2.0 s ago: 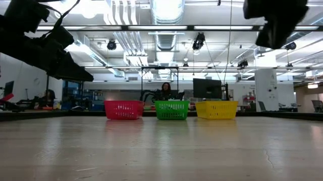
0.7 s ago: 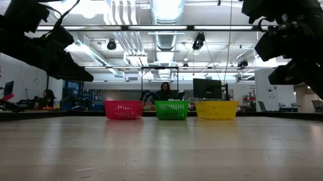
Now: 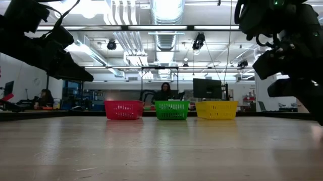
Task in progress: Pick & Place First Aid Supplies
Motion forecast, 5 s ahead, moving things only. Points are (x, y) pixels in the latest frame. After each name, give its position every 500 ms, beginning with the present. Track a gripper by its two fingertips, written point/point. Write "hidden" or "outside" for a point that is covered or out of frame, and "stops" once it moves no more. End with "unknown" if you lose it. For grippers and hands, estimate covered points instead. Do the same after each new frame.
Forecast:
thin wrapped bandage: hidden hidden hidden (320, 132) (296, 124) (305, 127) stops
robot's right gripper: outside outside outside (322, 141)/(318, 139) (280, 118)/(278, 117) (284, 118)/(279, 116) (298, 126)/(290, 123) (298, 128)/(288, 124) (293, 126)/(285, 123) (286, 106)/(279, 107) (307, 131)/(296, 129)

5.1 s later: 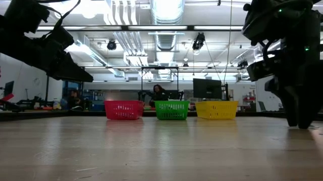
thin wrapped bandage: (306, 127) (280, 103) (254, 80) (228, 68) (213, 76) (212, 87) (211, 97) hidden hidden hidden hidden
robot's right gripper: (309, 136)/(299, 133) (303, 131)/(301, 131) (284, 107)/(284, 107) (218, 59)/(218, 59) (214, 84)/(214, 84) (213, 92)/(213, 92) (208, 97)/(208, 97) (210, 103)/(213, 103) (208, 96)/(211, 96) (207, 74)/(210, 75) (218, 62)/(221, 65)

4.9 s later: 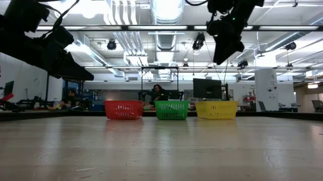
robot's right gripper: (214, 63)/(217, 65) (238, 58)/(240, 62) (279, 47)/(276, 56) outside/(322, 73) outside outside outside outside outside outside outside

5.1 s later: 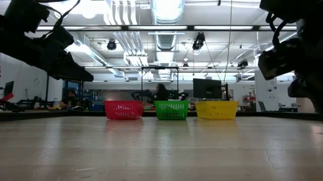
thin wrapped bandage: (322, 134) (317, 132) (311, 132) hidden hidden hidden hidden (210, 64) (209, 83) hidden hidden
robot's right gripper: outside (319, 133)/(316, 133) (319, 143)/(314, 142) (316, 142)/(316, 142) (262, 78)/(262, 78) outside outside (209, 64)/(209, 64) (208, 89)/(208, 89) (211, 99)/(212, 99) (212, 87)/(213, 88)

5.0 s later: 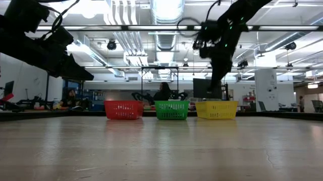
robot's right gripper: (212, 87)/(213, 88) (235, 58)/(234, 61) (297, 48)/(294, 54) outside outside outside outside outside outside outside (270, 53)/(270, 53)

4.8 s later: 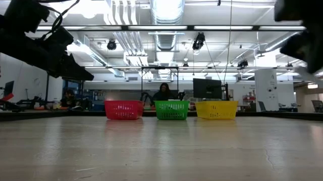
white square packet: (307, 74) (232, 37) (213, 59) (213, 78) (212, 97) (205, 98) hidden hidden hidden hidden hidden
robot's right gripper: (317, 76)/(317, 76) (237, 38)/(237, 38) (218, 57)/(218, 57) (220, 87)/(220, 87) (215, 94)/(215, 94) (207, 95)/(207, 95) (211, 97)/(211, 97) (242, 55)/(241, 59) (301, 25)/(296, 33) outside outside

